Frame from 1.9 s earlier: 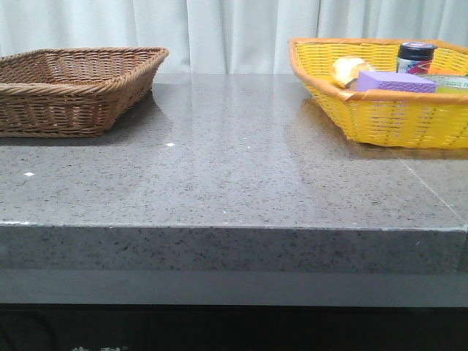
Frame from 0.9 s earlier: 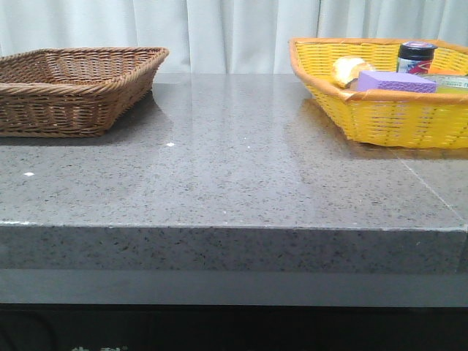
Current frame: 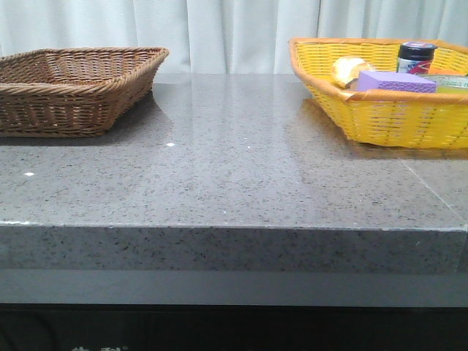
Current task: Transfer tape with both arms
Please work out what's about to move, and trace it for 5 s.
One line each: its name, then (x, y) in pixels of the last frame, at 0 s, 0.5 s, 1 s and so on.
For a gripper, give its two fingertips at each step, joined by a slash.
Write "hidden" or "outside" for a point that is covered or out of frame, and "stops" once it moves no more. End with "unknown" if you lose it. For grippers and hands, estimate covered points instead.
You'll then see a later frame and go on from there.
yellow tape roll: (453, 94) (453, 94) (453, 94) (453, 94) (453, 94) (453, 94) (453, 93) (449, 62) (445, 30) (373, 12) (230, 35)
robot's right gripper: outside outside outside outside outside outside (459, 92)/outside outside outside outside (242, 28)/(258, 27)

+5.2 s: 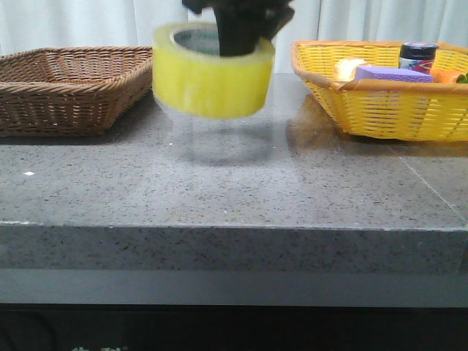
yellow tape roll: (214, 70) (213, 107) (213, 117) (216, 123) (216, 123) (216, 123) (216, 123) (216, 123) (216, 123) (216, 122) (191, 75)
robot's left gripper: outside outside outside outside outside outside outside outside (223, 87)/(248, 98) (226, 133)/(244, 145) (229, 133)/(238, 138)
robot's right gripper: (236, 67)/(250, 63) (229, 95)/(242, 90) (233, 106)/(254, 96) outside outside outside outside stops

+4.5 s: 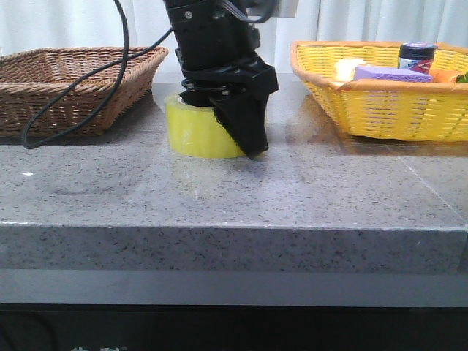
yellow tape roll: (216, 123) (191, 75) (166, 28) (93, 18) (55, 47) (58, 75) (57, 81) stops
robot's left gripper: (225, 133)/(244, 145) (230, 134)/(238, 139) (214, 43)/(222, 46) (107, 14)/(115, 16) (82, 62)/(91, 65) (82, 90)/(92, 92) (75, 69)/(100, 73) outside outside outside outside

